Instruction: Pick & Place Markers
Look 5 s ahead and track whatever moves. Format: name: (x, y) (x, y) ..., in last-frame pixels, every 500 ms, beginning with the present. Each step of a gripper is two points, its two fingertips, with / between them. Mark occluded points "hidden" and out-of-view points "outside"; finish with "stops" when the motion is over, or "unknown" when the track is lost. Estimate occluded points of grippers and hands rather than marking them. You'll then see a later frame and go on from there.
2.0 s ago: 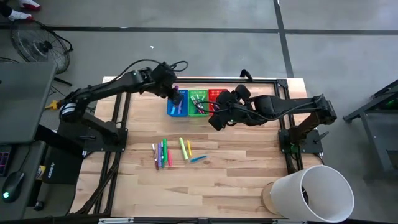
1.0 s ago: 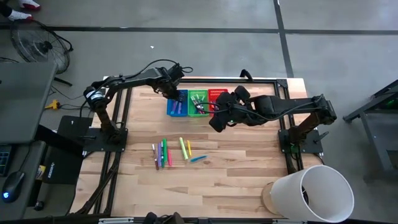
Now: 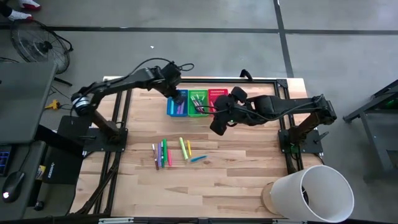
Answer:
robot's left gripper: (178, 95)/(181, 98) (171, 101)/(174, 105) (159, 98)/(162, 103) (155, 109)/(156, 114) (147, 115)/(149, 118) (143, 115)/(145, 118) stops
robot's right gripper: (213, 113)/(219, 103) (197, 129)/(200, 118) (188, 138)/(189, 127) (192, 151)/(191, 141) (199, 163)/(196, 153) (205, 162)/(202, 154) (207, 163)/(205, 155) (207, 161)/(207, 160) (206, 161)/(206, 160) (204, 159)/(204, 158) (206, 153)/(206, 152)

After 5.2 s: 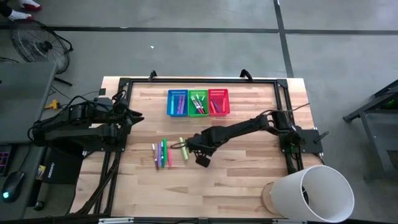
robot's left gripper: (142, 114)/(144, 118) (142, 115)/(144, 118) (141, 114)/(143, 118) (141, 115)/(143, 118) (140, 115)/(142, 119) (140, 116)/(142, 119) (140, 116)/(142, 119) (139, 117)/(141, 121) (139, 118)/(141, 121) (138, 121)/(140, 125) (138, 121)/(140, 124)
robot's right gripper: (207, 150)/(208, 150) (212, 137)/(212, 137) (212, 113)/(213, 112) (215, 105)/(216, 104) (218, 105)/(218, 105) (220, 107)/(220, 107) (219, 107)/(221, 107) (215, 106)/(219, 105) (206, 102)/(210, 101) (199, 120)/(203, 117) (190, 123)/(193, 121)

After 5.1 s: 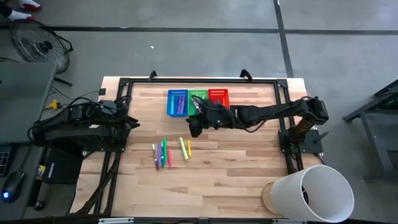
robot's right gripper: (187, 121)/(190, 119) (184, 118)/(187, 116) (173, 115)/(177, 113) (166, 118)/(170, 116) (172, 132)/(176, 131) (181, 139)/(187, 137) (186, 144)/(194, 141) (187, 148)/(195, 146) (194, 151)/(202, 149) (195, 149)/(202, 143) (195, 149)/(198, 145)

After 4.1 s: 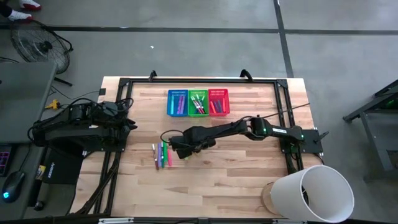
robot's right gripper: (194, 151)/(202, 148) (195, 148)/(201, 142) (195, 150)/(198, 147) (197, 151)/(197, 150) (196, 151)/(197, 151) (196, 147)/(197, 146) (198, 132)/(198, 131) (206, 110)/(207, 109) (208, 99)/(209, 99) (216, 100)/(216, 100) (221, 93)/(222, 93)

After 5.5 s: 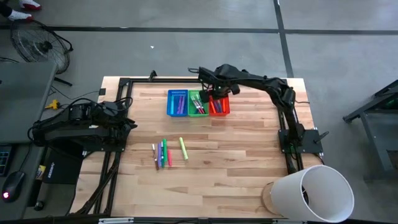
robot's left gripper: (135, 122)/(137, 125) (135, 122)/(137, 125) (135, 121)/(137, 124) (135, 121)/(137, 124) (135, 122)/(137, 125) (136, 121)/(138, 124) (145, 124)/(147, 126) (151, 126)/(154, 127) (163, 132)/(166, 132) (174, 141)/(179, 141) (180, 146)/(185, 146)
robot's right gripper: (218, 98)/(218, 98) (218, 105)/(219, 105) (217, 106)/(218, 106) (217, 106)/(219, 106) (216, 102)/(218, 102) (220, 102)/(223, 101) (239, 109)/(242, 108) (254, 116)/(257, 116) (265, 116)/(267, 115) stops

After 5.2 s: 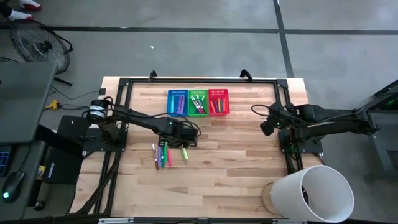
light green marker: (183, 148) (183, 148) (183, 149) (183, 149) (182, 149) hidden hidden hidden (182, 114) (178, 103) (177, 101)
robot's left gripper: (180, 145)/(185, 145) (179, 146)/(184, 146) (182, 150)/(187, 150) (180, 153)/(185, 153) (177, 154)/(180, 154) (178, 155)/(180, 155) (182, 149)/(184, 150) (185, 138)/(188, 139) (182, 114)/(184, 115) (176, 97)/(179, 98) (174, 102)/(176, 103)

